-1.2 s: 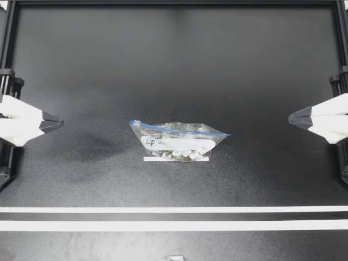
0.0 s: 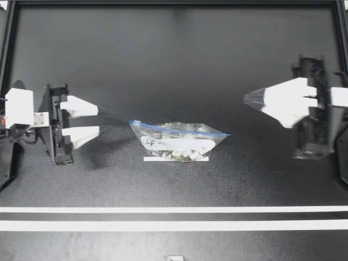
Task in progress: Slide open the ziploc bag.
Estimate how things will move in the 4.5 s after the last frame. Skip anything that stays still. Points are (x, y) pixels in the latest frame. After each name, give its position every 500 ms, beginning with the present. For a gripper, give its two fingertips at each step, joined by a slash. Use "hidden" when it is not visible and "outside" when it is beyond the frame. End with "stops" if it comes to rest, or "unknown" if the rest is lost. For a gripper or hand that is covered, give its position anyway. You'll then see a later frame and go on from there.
left gripper: (112, 111)/(111, 128) (126, 113)/(125, 133) (133, 116)/(132, 133) (134, 119)/(133, 129) (134, 123)/(134, 127) (135, 125)/(135, 128) (135, 125)/(135, 129) (132, 123)/(132, 127) (128, 121)/(128, 124) (128, 120)/(128, 123)
right gripper: (244, 97)/(244, 101) (178, 98)/(178, 106) (137, 108)/(136, 118) (133, 116)/(132, 124) (134, 118)/(134, 127) (143, 121)/(143, 126) (154, 122)/(154, 126) (155, 123)/(154, 129) (150, 123)/(149, 132) (147, 123)/(147, 134)

